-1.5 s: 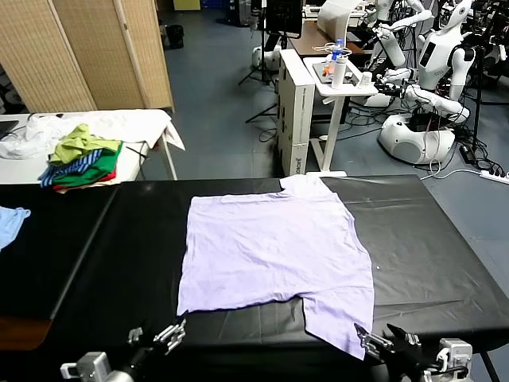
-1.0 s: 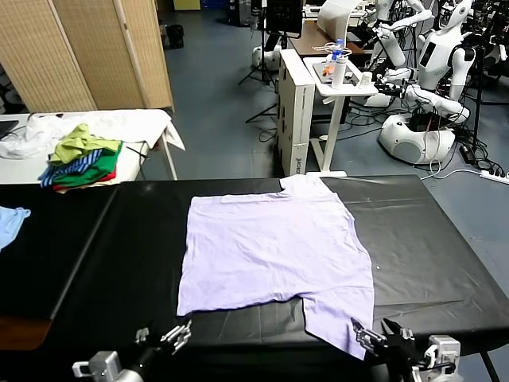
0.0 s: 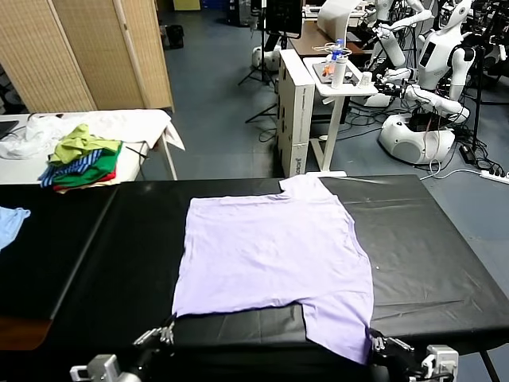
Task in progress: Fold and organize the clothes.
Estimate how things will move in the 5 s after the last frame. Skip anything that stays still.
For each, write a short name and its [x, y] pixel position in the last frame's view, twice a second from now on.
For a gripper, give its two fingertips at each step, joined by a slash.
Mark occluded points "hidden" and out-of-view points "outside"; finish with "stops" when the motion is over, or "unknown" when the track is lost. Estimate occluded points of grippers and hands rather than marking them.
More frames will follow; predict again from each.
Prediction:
lavender T-shirt: [278, 259] [273, 253] [268, 247] [266, 243] [265, 242] [265, 242] [265, 242] [264, 246] [263, 255] [261, 271] [260, 271]
robot's left gripper: [177, 313]/[180, 313] [162, 321]/[166, 321] [162, 291]/[165, 290] [168, 267]/[172, 267] [166, 268]/[169, 268] [159, 270]/[176, 268] [153, 283]/[184, 280] [166, 285]/[173, 284] [157, 299]/[161, 299] [150, 318]/[153, 318] [123, 329]/[161, 325]
robot's right gripper: [371, 327]/[368, 327] [369, 334]/[365, 334] [361, 263]/[358, 264] [340, 237]/[337, 238] [340, 238]/[337, 238] [353, 242]/[329, 246] [377, 265]/[348, 270] [359, 273]/[355, 274] [366, 290]/[364, 291] [369, 309]/[361, 311] [379, 284]/[347, 293]

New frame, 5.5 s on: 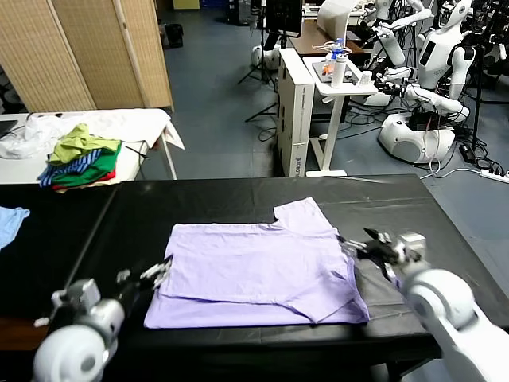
lavender T-shirt: [260, 271] [260, 271] [260, 271] [260, 271] [260, 271] [260, 273] [259, 276] [260, 283] [260, 289] stops
robot's left gripper: [141, 265]/[172, 260] [156, 226]/[182, 222] [160, 224]/[185, 221] [172, 230]/[180, 228] [175, 225]/[178, 225] [167, 223]/[170, 223] [168, 235]/[170, 235] [162, 255]/[165, 256] [157, 280]/[160, 280] [147, 290]/[167, 290] [142, 261]/[173, 259]
robot's right gripper: [362, 224]/[334, 229] [344, 206]/[319, 209] [338, 209]/[314, 212] [324, 212]/[318, 213] [321, 202]/[319, 203] [329, 203]/[327, 203] [343, 219]/[340, 220] [353, 248]/[351, 249] [354, 268]/[351, 269] [361, 266]/[338, 274] [363, 239]/[334, 244]

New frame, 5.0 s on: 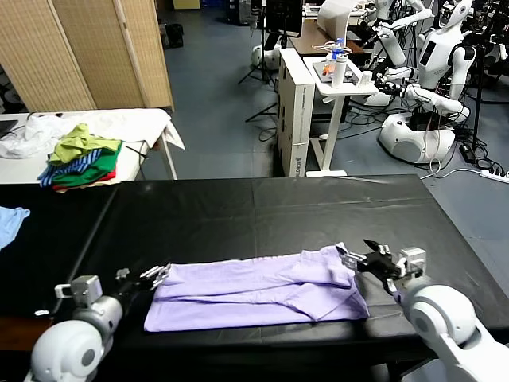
lavender T-shirt: [259, 291] [259, 291] [256, 287] [257, 287] [257, 286] [257, 286] [257, 286] [242, 286] [177, 286] [213, 285] [223, 285]
robot's left gripper: [142, 261]/[173, 259] [156, 268]/[180, 265] [166, 264]/[169, 263] [151, 266]/[171, 264] [138, 283]/[168, 276] [148, 288]/[172, 280] [163, 290]/[172, 287] [149, 282]/[153, 281] [86, 275]/[91, 275] [140, 268]/[144, 267] [214, 266]/[218, 266]
robot's right gripper: [363, 239]/[334, 244] [347, 242]/[328, 245] [340, 245]/[337, 245] [356, 236]/[329, 239] [376, 235]/[347, 238] [378, 234]/[349, 237] [376, 234]/[347, 236] [378, 232]/[349, 234] [378, 233]/[349, 235] [383, 239]/[353, 241] [387, 248]/[357, 249]

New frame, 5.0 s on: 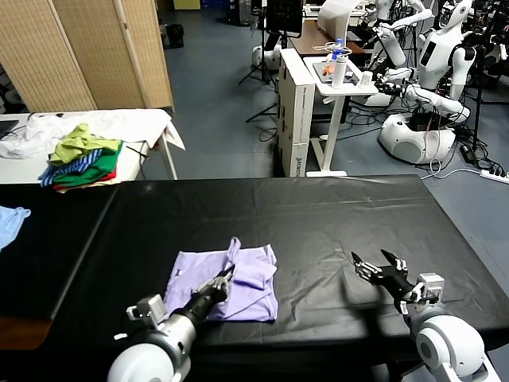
lavender T-shirt: [223, 285] [226, 285] [226, 285] [226, 285] [226, 285] [226, 285] [226, 285] [226, 285] [219, 284] [174, 281] [162, 276]
robot's left gripper: [214, 266]/[218, 266] [237, 267]/[241, 266] [246, 264]/[249, 263] [247, 268]/[261, 263] [206, 258]/[233, 252] [171, 263]/[201, 257] [165, 269]/[193, 262] [169, 278]/[195, 270] [184, 275]/[187, 273] [166, 268]/[169, 268] [104, 256]/[108, 255]
robot's right gripper: [387, 248]/[357, 249] [384, 250]/[354, 252] [383, 250]/[353, 252] [372, 249]/[342, 253] [318, 254]/[291, 266] [294, 268]/[268, 287] [307, 257]/[279, 270] [337, 244]/[308, 253] [340, 241]/[311, 250] [349, 240]/[320, 248] [349, 242]/[320, 248]

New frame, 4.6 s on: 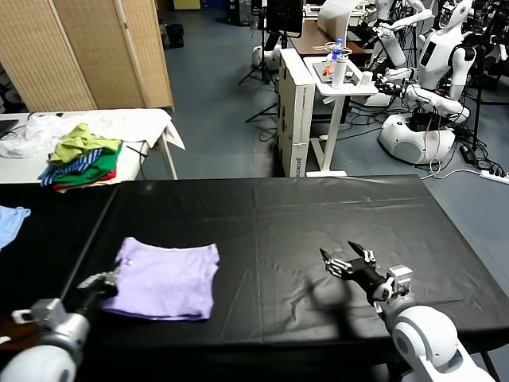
lavender T-shirt: [163, 281] [162, 275] [161, 269] [170, 270] [184, 276] [196, 281] [196, 281] [196, 281] [199, 281] [206, 280] [254, 273]
robot's left gripper: [158, 268]/[161, 267] [88, 250]/[91, 250] [99, 236]/[103, 235] [192, 250]/[195, 249] [230, 258]/[236, 256] [196, 250]/[226, 247] [174, 254]/[204, 252] [161, 255]/[192, 252] [162, 259]/[192, 254] [161, 261]/[191, 256] [155, 260]/[186, 255]
robot's right gripper: [352, 240]/[323, 247] [348, 242]/[319, 249] [347, 246]/[319, 252] [353, 242]/[324, 249] [339, 243]/[311, 251] [288, 260]/[261, 270] [256, 273]/[241, 279] [269, 268]/[266, 269] [266, 266]/[241, 275] [254, 275]/[242, 280] [277, 271]/[274, 272]

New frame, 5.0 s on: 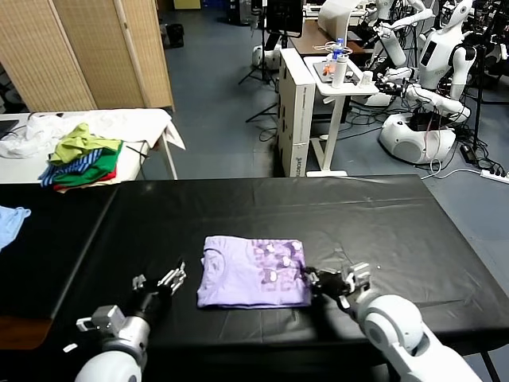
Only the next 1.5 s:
robot's left gripper: [155, 260]/[186, 255] [153, 261]/[183, 255] [144, 268]/[177, 263] [128, 300]/[164, 295]
robot's right gripper: [277, 271]/[274, 272] [322, 259]/[304, 265] [345, 240]/[316, 250] [395, 257]/[360, 263]

